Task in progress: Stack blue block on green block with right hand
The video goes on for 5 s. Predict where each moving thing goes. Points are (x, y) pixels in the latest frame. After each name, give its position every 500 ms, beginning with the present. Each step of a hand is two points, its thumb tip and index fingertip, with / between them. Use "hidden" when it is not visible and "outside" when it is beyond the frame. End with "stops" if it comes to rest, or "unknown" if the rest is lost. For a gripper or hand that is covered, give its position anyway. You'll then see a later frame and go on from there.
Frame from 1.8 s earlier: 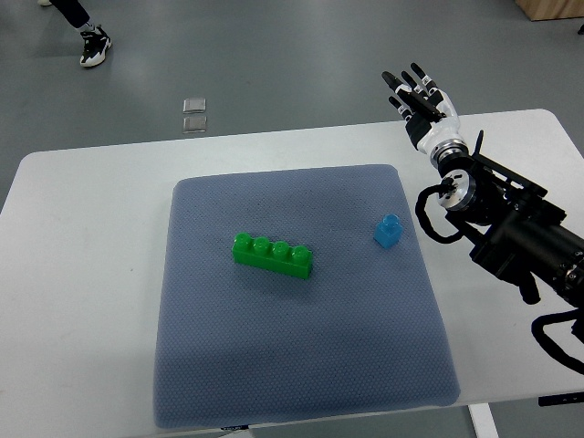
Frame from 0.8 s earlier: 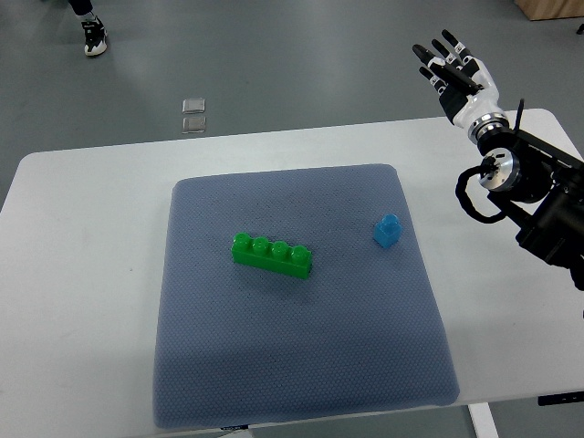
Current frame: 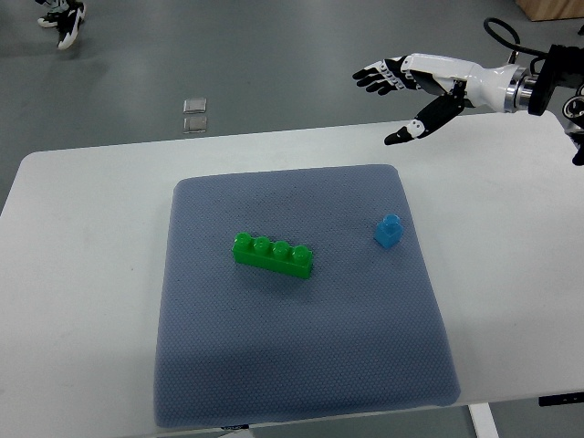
white and black robot hand: (386, 141)/(354, 77) (400, 194)/(356, 146) (411, 237)/(358, 202) (408, 243)/(357, 209) (406, 243)/(355, 211) (405, 240)/(359, 213) (401, 235)/(366, 218) (401, 234)/(371, 221) (402, 235)/(376, 224) (399, 235)/(374, 227) (396, 234)/(373, 228)

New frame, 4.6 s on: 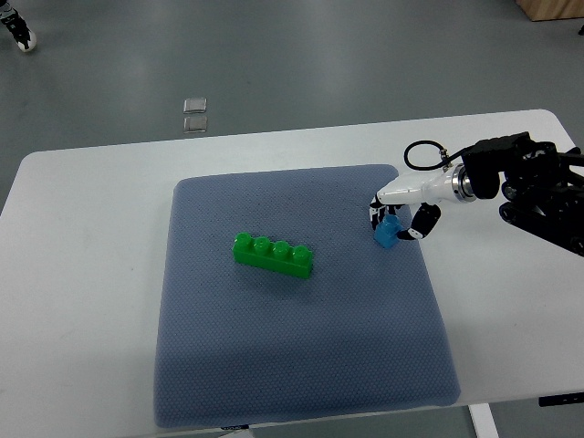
small blue block: (388, 232) (386, 232) (364, 206) (307, 211) (287, 231) (281, 240) (277, 241) (276, 240) stops
white and black robot hand: (398, 235)/(374, 227) (396, 234)/(373, 228) (375, 207)/(350, 202) (318, 212)/(292, 210) (299, 231)/(272, 229) (293, 240)/(266, 239) (289, 241)/(262, 240) (287, 240)/(260, 239) stops

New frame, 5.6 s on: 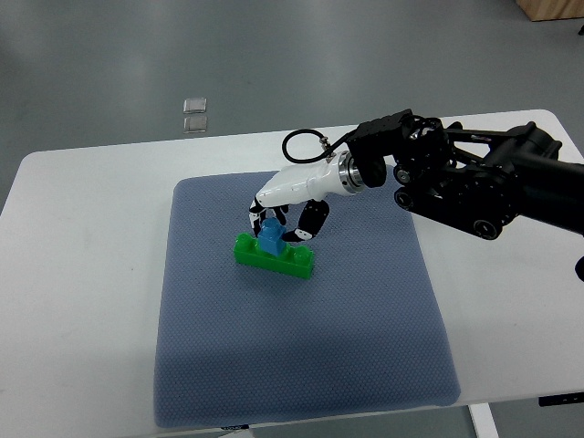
white and black robot hand: (283, 236)/(256, 235) (283, 239)/(256, 237) (282, 242)/(255, 239) (282, 243)/(255, 240) (284, 240)/(257, 238) (285, 238)/(259, 235) (287, 237)/(261, 234) (288, 243)/(262, 239) (286, 248)/(261, 244) stops

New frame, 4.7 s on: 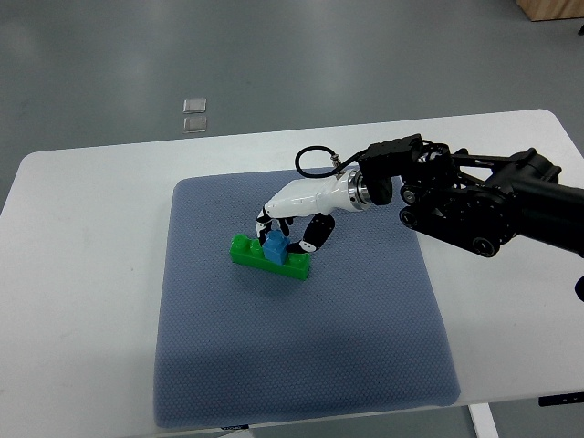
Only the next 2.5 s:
white and black robot hand: (287, 248)/(262, 244) (286, 248)/(260, 244) (289, 251)/(259, 241) (296, 214)/(271, 187) (303, 178)/(283, 132) (310, 141)/(296, 78)

